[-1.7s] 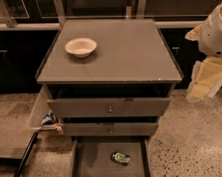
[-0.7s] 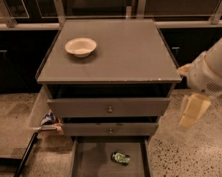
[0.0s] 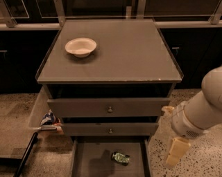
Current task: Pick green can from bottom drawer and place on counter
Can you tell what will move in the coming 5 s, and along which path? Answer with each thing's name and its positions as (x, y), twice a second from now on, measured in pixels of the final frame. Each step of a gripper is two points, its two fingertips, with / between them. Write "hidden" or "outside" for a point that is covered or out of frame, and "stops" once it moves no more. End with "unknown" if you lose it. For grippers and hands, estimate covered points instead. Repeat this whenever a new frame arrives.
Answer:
robot gripper: (162, 109)/(168, 166) (161, 112)/(167, 168) (156, 120)/(161, 171) (151, 128)/(153, 175) (148, 131)/(148, 176) (144, 136)/(142, 176) (140, 141)/(136, 176) (138, 145)/(133, 176) (137, 145)/(133, 176) (135, 145)/(129, 176) (134, 146)/(127, 176)

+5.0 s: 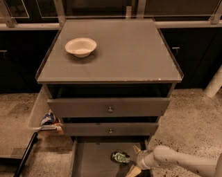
robot gripper: (134, 146)/(127, 176) (132, 147)/(126, 176) (131, 147)/(125, 176) (129, 146)/(124, 176) (129, 143)/(123, 174) (128, 142)/(123, 172) (127, 143)/(121, 173) (126, 145)/(120, 174) (124, 148)/(119, 170) (122, 151)/(119, 166) (122, 152)/(119, 165)

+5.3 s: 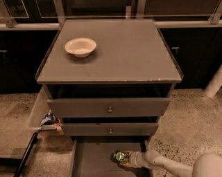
green can: (122, 157) (125, 154) (130, 147) (130, 147) (128, 147) (124, 143) (119, 135) (118, 137) (120, 127) (123, 113) (126, 98)
robot gripper: (123, 151)/(120, 164) (127, 148)/(124, 161) (131, 140)/(129, 154) (131, 140)/(129, 154) (129, 139)/(128, 155) (125, 136)/(125, 152) (119, 126)/(121, 144) (118, 128)/(120, 146) (120, 118)/(122, 137) (123, 103)/(125, 123) (126, 88)/(127, 109)

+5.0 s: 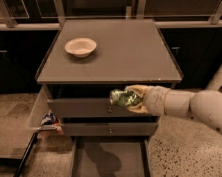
green can: (126, 98) (125, 82) (130, 69) (138, 50) (144, 32) (139, 40) (133, 51) (131, 53) (129, 55) stops
robot gripper: (126, 88)/(127, 109) (124, 72)/(125, 93) (130, 58)/(130, 80) (138, 39)/(137, 62) (144, 21)/(143, 44) (139, 30)/(139, 51) (133, 41)/(135, 60) (131, 44)/(133, 62) (130, 46)/(131, 63) stops

